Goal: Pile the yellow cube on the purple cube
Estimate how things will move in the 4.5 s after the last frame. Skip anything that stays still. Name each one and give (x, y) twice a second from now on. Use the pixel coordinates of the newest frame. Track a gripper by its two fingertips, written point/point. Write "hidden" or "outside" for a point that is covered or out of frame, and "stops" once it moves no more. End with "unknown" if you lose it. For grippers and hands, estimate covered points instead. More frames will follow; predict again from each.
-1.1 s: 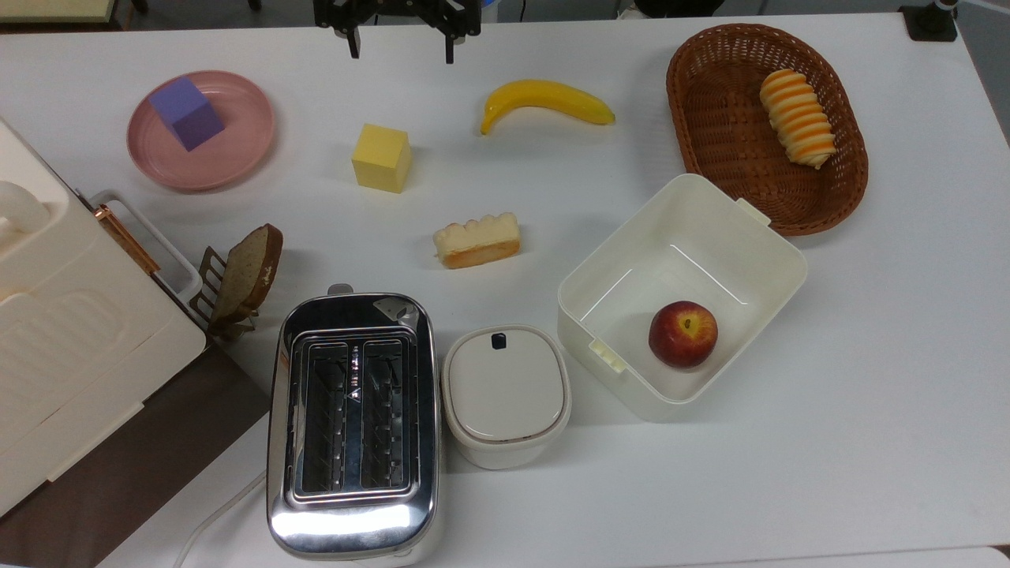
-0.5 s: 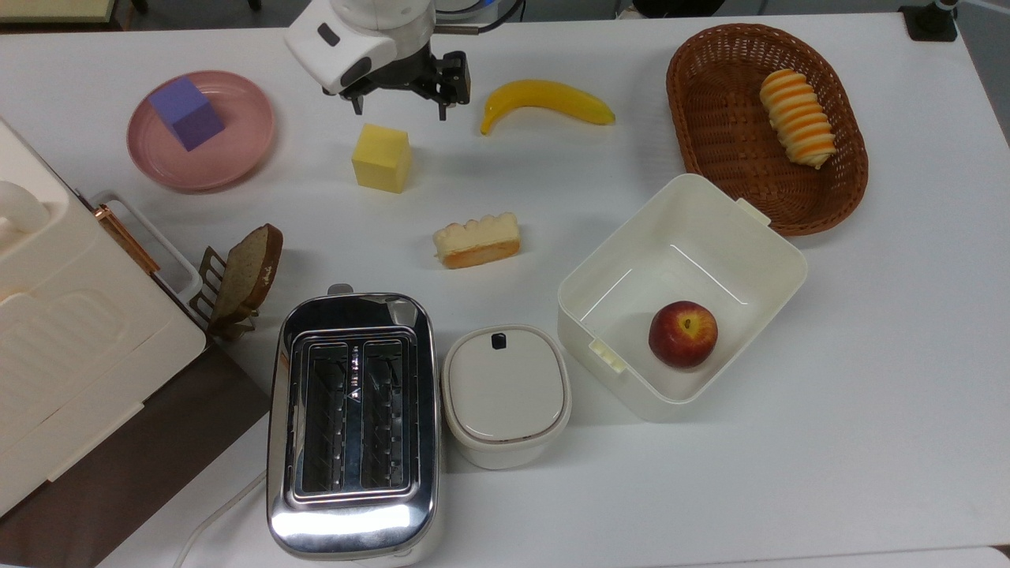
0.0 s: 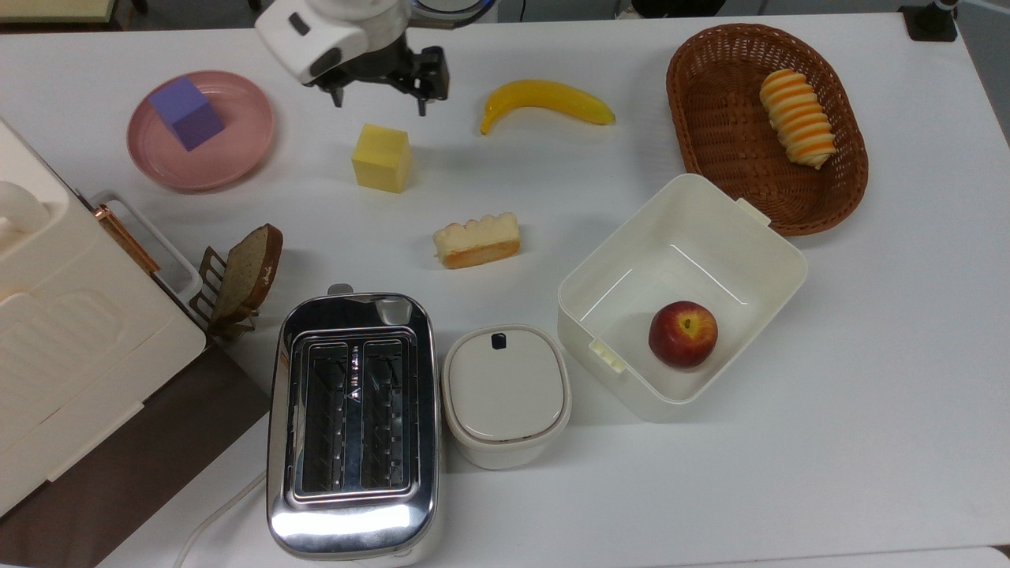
yellow cube: (382, 158) (382, 158) (382, 158) (335, 124) (244, 69) (187, 71) (167, 79) stops
gripper: (343, 100)/(419, 108) (339, 127)/(406, 135) (351, 139)/(413, 144) (349, 139)/(387, 143) (222, 48)/(264, 48) (162, 64)/(200, 65) (149, 62)/(186, 62) (137, 64)/(188, 64) (123, 52)/(192, 52) (187, 13)/(265, 19)

